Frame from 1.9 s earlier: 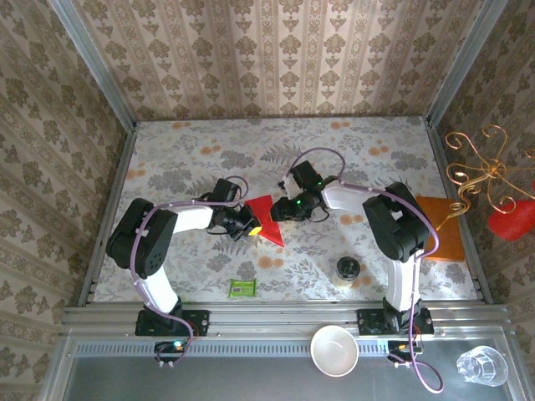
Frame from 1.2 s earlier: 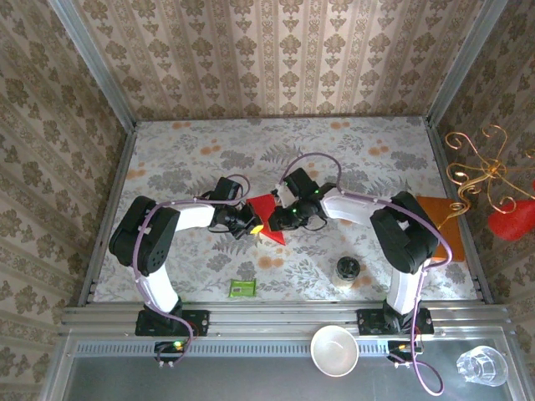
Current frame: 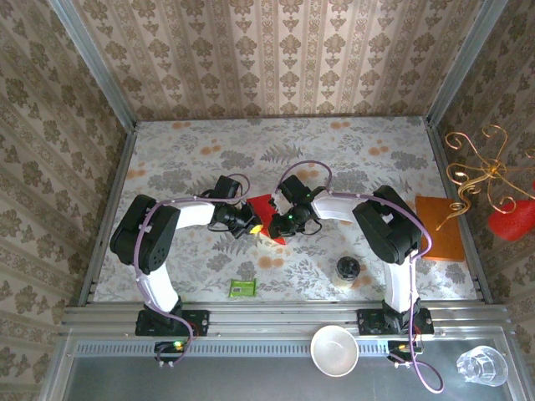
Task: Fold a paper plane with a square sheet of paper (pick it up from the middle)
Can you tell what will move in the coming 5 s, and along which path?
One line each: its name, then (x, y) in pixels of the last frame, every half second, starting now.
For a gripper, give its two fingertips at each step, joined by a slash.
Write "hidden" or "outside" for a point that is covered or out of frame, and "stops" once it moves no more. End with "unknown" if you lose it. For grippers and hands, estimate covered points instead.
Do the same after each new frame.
robot's left gripper: (261, 227)/(261, 226) (259, 225)/(260, 225) (262, 227)/(262, 227) (261, 227)/(262, 227) (261, 227)/(262, 227) (261, 227)/(262, 227) (263, 223)/(263, 222) (269, 227)/(270, 227) (256, 222)/(256, 222) (236, 214)/(237, 213) (247, 218)/(253, 211)
robot's right gripper: (272, 236)/(274, 235) (272, 236)/(274, 235) (272, 235)/(274, 235) (280, 239)/(281, 239) (288, 243)/(290, 243) (277, 235)/(278, 235) (278, 235)/(278, 235) (278, 235)/(279, 235) (279, 236)/(280, 236) (276, 234)/(280, 234) (272, 222)/(280, 223)

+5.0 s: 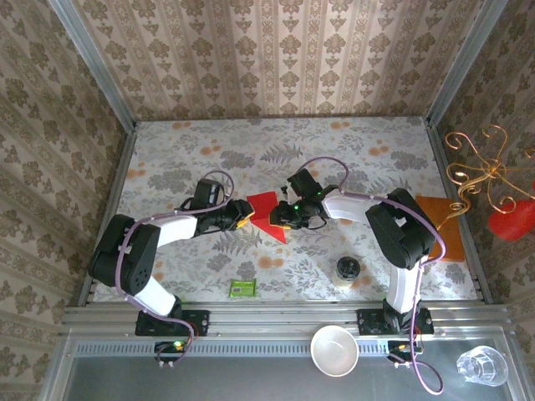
robot's left gripper: (247, 218)/(253, 211) (250, 222)/(256, 215) (255, 217)/(259, 212) (259, 214)/(261, 211) (259, 210)/(259, 210) stops
robot's right gripper: (272, 222)/(280, 223) (277, 221)/(283, 223) (277, 221)/(283, 223) (277, 221)/(284, 223) (283, 212)/(292, 212) (271, 225)/(280, 220) (271, 222)/(280, 217) (267, 219)/(275, 214) (268, 219)/(277, 214) (273, 219)/(281, 214) (275, 220)/(280, 215)

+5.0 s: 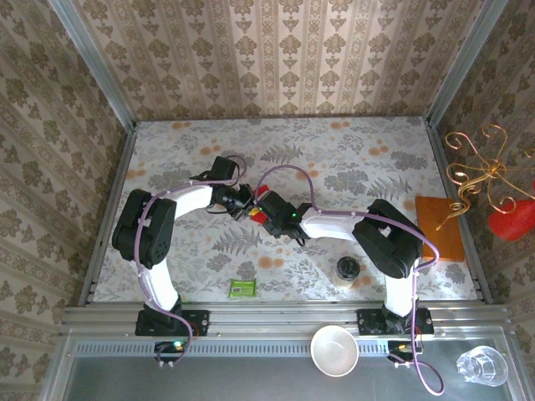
robot's left gripper: (260, 209)/(261, 208) (242, 203)/(247, 197) (236, 217)/(240, 209) (240, 216)/(245, 209) (241, 217)/(246, 210) (241, 217)/(246, 210) (240, 219)/(244, 212) (244, 213)/(250, 203) (247, 214)/(255, 203) (250, 211)/(258, 200) (251, 210)/(260, 199)
robot's right gripper: (275, 220)/(280, 215) (275, 224)/(278, 221) (274, 225)/(280, 220) (274, 224)/(281, 218) (275, 220)/(282, 214) (272, 219)/(276, 216) (271, 222)/(273, 221) (267, 225)/(270, 223) stops

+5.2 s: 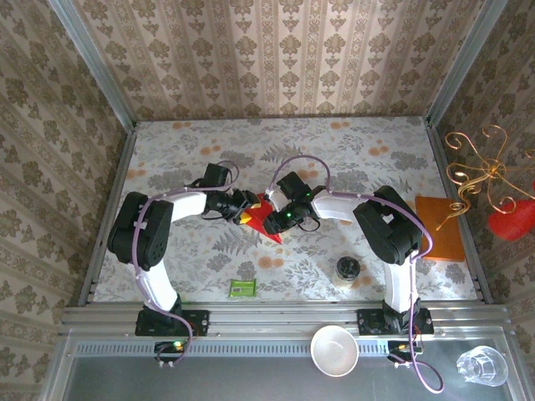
robot's left gripper: (252, 216)/(260, 206) (256, 218)/(261, 211) (257, 216)/(262, 210) (258, 216)/(265, 209) (256, 218)/(260, 214) (258, 216)/(259, 215) (257, 216)/(259, 214) (255, 220)/(257, 218) (247, 219)/(251, 216) (252, 221)/(255, 220) (261, 224)/(262, 224)
robot's right gripper: (267, 228)/(273, 225) (270, 216)/(277, 214) (277, 225)/(282, 224) (273, 223)/(277, 222) (273, 224)/(277, 224) (273, 224)/(277, 224) (267, 224)/(270, 224) (269, 232)/(272, 232) stops

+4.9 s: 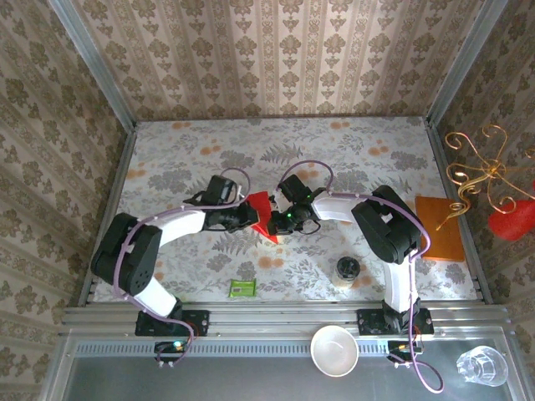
red paper: (259, 213) (259, 213) (259, 213) (259, 213) (259, 212) (260, 212) (259, 210) (256, 205) (253, 204) stops
robot's left gripper: (257, 220)/(258, 220) (260, 227)/(261, 227) (241, 218)/(242, 217) (241, 220)/(247, 215) (247, 220)/(252, 215) (252, 218)/(256, 214) (253, 215)/(254, 215) (251, 204)/(251, 203) stops
robot's right gripper: (270, 232)/(271, 232) (270, 232)/(271, 232) (270, 232)/(271, 232) (270, 232)/(271, 232) (270, 232)/(272, 232) (271, 231)/(272, 231) (269, 228)/(274, 228) (273, 217)/(283, 213) (264, 218)/(273, 212) (259, 219)/(268, 213) (260, 216)/(267, 211)

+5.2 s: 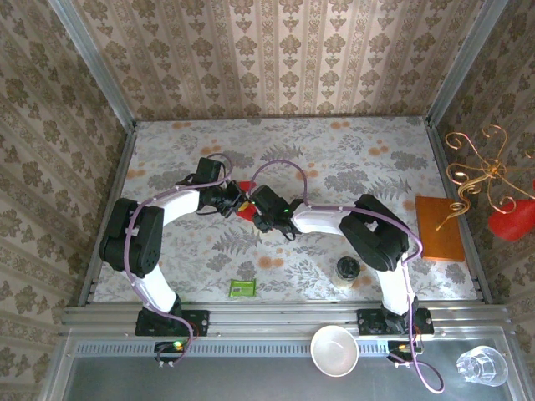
red paper: (250, 205) (245, 210) (244, 214) (249, 215) stops
robot's left gripper: (249, 203)/(250, 202) (228, 202)/(235, 193) (213, 207)/(221, 196) (232, 218)/(240, 210) (241, 223)/(248, 214) (243, 224)/(252, 216) (244, 224)/(250, 219) (245, 225)/(248, 222) stops
robot's right gripper: (260, 216)/(266, 212) (260, 218)/(262, 216) (255, 226)/(256, 226) (260, 227)/(262, 226) stops

